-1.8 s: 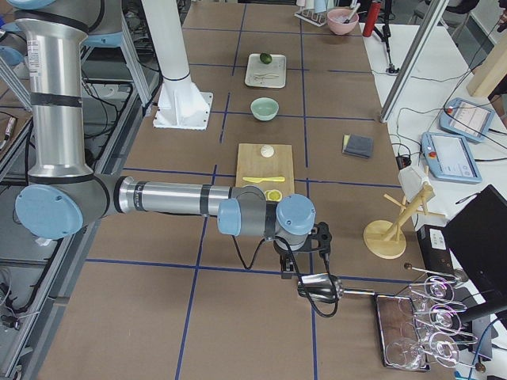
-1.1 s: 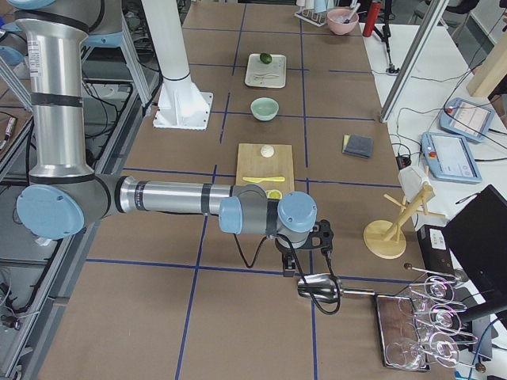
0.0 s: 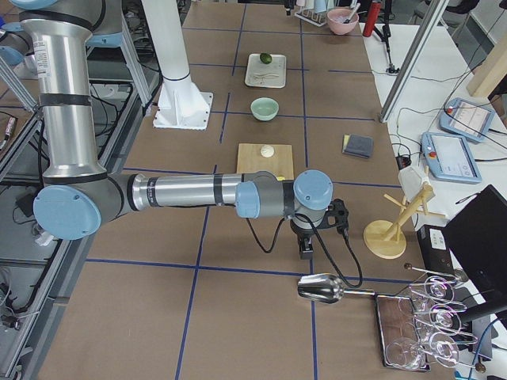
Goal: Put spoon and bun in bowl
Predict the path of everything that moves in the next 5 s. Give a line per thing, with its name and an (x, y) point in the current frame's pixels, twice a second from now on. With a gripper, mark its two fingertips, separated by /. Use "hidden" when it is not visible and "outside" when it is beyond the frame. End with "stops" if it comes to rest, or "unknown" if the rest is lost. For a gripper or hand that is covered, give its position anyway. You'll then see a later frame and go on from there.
robot's left gripper: (290, 10)/(286, 16) (285, 29)/(283, 35) (279, 45)/(279, 52) (274, 62)/(275, 71) (271, 69)/(273, 77) (269, 72)/(270, 79) (268, 75)/(268, 80) (268, 76)/(268, 78) (268, 73)/(268, 75) (269, 72)/(270, 74) (275, 72)/(275, 73)
robot's right gripper: (299, 224)/(302, 252) (304, 203)/(305, 229) (307, 179)/(305, 202) (298, 160)/(296, 180) (292, 148)/(289, 167) (289, 143)/(286, 162) (288, 142)/(285, 160) (288, 142)/(284, 160) (286, 140)/(283, 158) (278, 143)/(276, 159) (270, 139)/(269, 154)

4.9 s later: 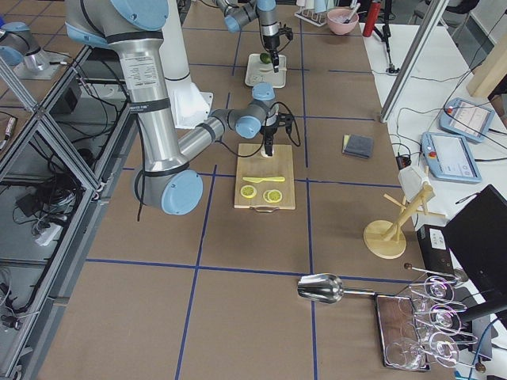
white bun: (267, 150) (267, 151) (268, 151) (269, 150) (272, 146) (276, 142) (276, 134) (275, 126) (272, 116) (269, 106) (268, 103)
white spoon: (265, 76) (269, 75) (274, 74) (276, 74) hidden hidden hidden hidden (273, 104) stops
robot's left gripper: (274, 71)/(275, 73) (276, 72)/(276, 73) (276, 73)/(277, 74) (278, 77)/(279, 78) (282, 92)/(283, 93) (275, 99)/(277, 100) (270, 103)/(271, 104) (276, 90)/(282, 94) (287, 64)/(290, 72) (297, 41)/(297, 50) (305, 25)/(304, 36)
robot's right gripper: (271, 141)/(270, 156) (267, 140)/(266, 155) (266, 143)/(265, 157) (265, 150)/(265, 155) (269, 145)/(269, 147) (274, 141)/(273, 143) (275, 138)/(274, 140) (275, 131)/(275, 133) (270, 115)/(270, 116) (267, 104)/(267, 106) (267, 94)/(266, 102)

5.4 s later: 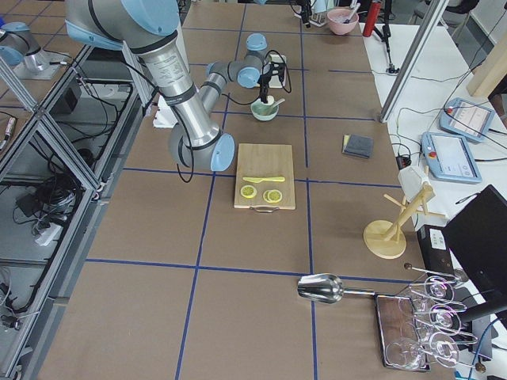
white bun: (268, 101) (266, 105) (265, 109) stops
robot's left gripper: (308, 16)/(306, 27) outside/(307, 9) outside/(306, 1) outside outside outside/(286, 1) outside/(281, 2) outside/(279, 3) outside/(277, 0) stops
robot's right gripper: (267, 88)/(265, 103) (267, 88)/(265, 103) (270, 91)/(268, 106) (277, 104)/(278, 118) (290, 130)/(294, 147) (289, 166)/(296, 185) (285, 205)/(294, 229) (279, 237)/(286, 265) (276, 237)/(283, 265) stops

